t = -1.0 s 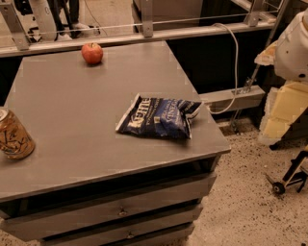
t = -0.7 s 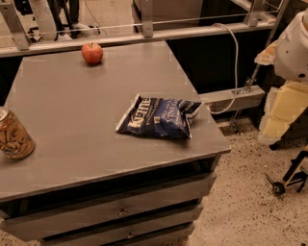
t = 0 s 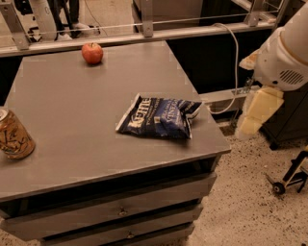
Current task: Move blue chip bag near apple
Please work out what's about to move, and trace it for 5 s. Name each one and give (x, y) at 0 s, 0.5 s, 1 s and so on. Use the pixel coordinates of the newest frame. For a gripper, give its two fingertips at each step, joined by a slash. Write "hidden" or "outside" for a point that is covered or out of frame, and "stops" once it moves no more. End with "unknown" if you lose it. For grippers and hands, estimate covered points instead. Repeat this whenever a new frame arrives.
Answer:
blue chip bag: (159, 117) (159, 117) (159, 117) (156, 114) (147, 105) (155, 96) (158, 92) (157, 93) (157, 79) (158, 63) (150, 62)
robot gripper: (240, 136)/(240, 64) (214, 131)/(218, 68) (191, 130)/(198, 75) (175, 126)/(183, 83) (165, 116)/(170, 95) (174, 99)/(176, 90) (177, 91)/(179, 86) (176, 92)/(178, 87) (177, 81)/(179, 76) (177, 65)/(179, 62) (166, 63)/(168, 60)

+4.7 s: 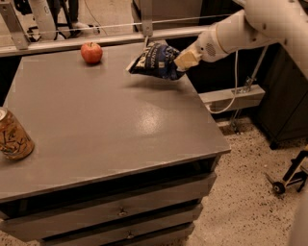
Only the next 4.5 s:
blue chip bag: (157, 61) (146, 62) (138, 58) (133, 53) (127, 47) (126, 51) (126, 53) (126, 56) (127, 60) (127, 60)
robot gripper: (175, 62)/(177, 60) (162, 64)/(164, 60) (153, 59)/(156, 56) (147, 52)/(150, 50) (141, 46)/(144, 44) (140, 49)/(143, 47) (139, 51)/(142, 49) (135, 54)/(142, 51) (126, 59)/(143, 51) (130, 53)/(152, 44)

